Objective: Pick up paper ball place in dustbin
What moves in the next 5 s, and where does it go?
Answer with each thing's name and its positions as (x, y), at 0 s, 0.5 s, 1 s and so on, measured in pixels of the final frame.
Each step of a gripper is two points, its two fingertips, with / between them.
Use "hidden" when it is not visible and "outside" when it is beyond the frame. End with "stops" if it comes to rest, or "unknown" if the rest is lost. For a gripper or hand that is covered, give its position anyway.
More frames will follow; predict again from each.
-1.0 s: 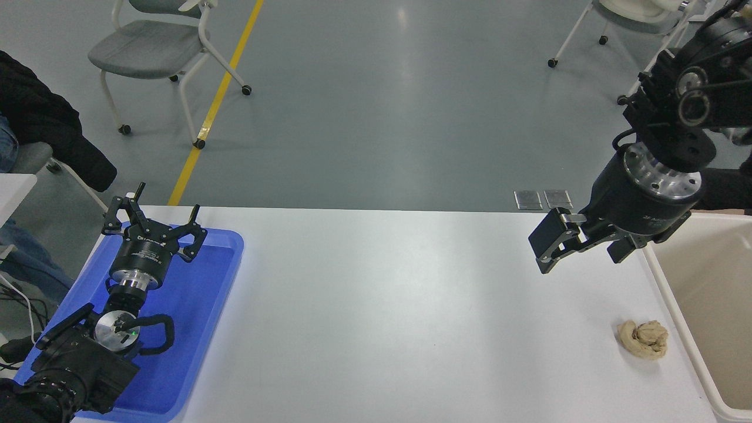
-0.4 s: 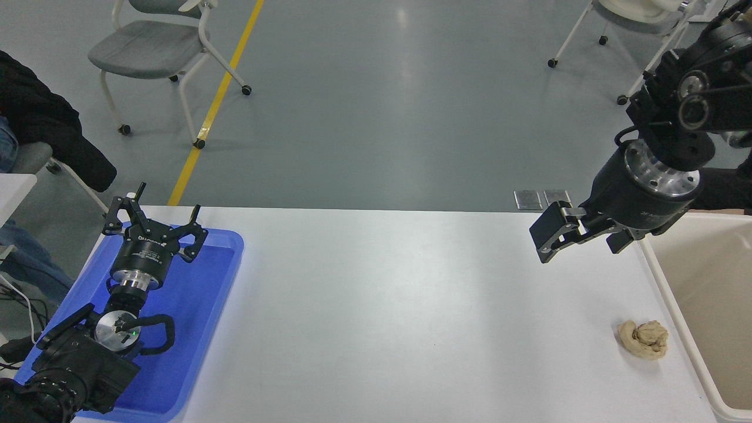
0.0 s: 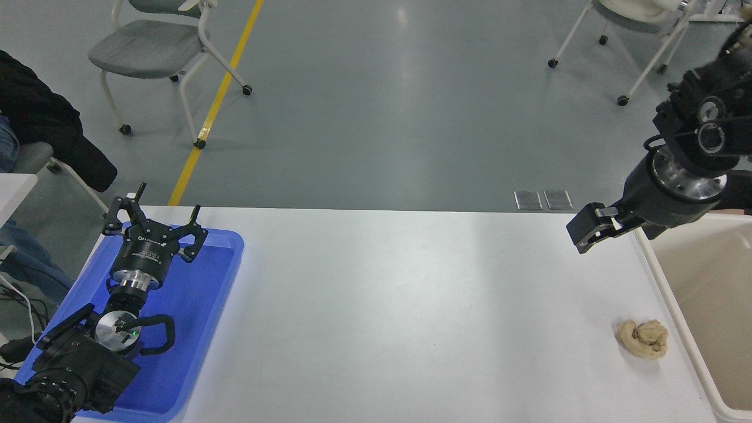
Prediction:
crumpled brown paper ball: (644, 340) (644, 340) (644, 340) (644, 340) (644, 340) (649, 337) (670, 302) (712, 242) (724, 220) (751, 215) hidden
robot's right gripper: (581, 242)/(645, 230) (647, 256)/(709, 252) (665, 295)/(725, 299) (644, 318)/(699, 326) (622, 323)/(673, 330) (646, 331)/(646, 331) (666, 289)/(666, 289) (709, 228)/(709, 228) (713, 202)/(713, 202) outside outside

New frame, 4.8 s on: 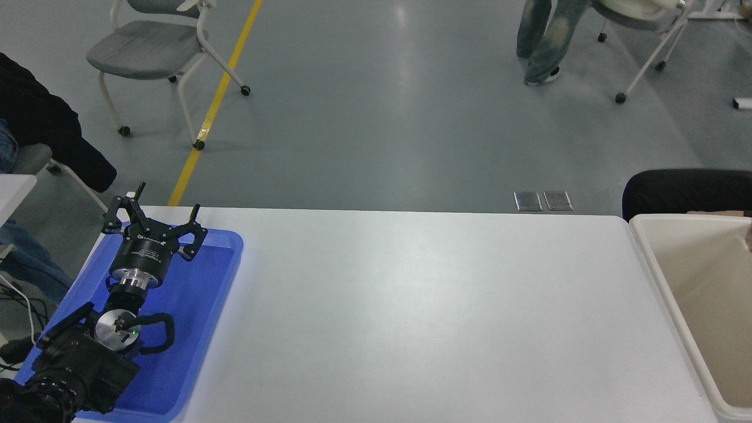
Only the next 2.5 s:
crumpled brown paper ball: hidden (716, 290) (707, 302) (699, 311) hidden hidden
robot's right gripper: outside (720, 280)/(720, 280) (684, 288)/(739, 305) (686, 272)/(736, 295) (656, 224)/(688, 257) (598, 145)/(579, 188)

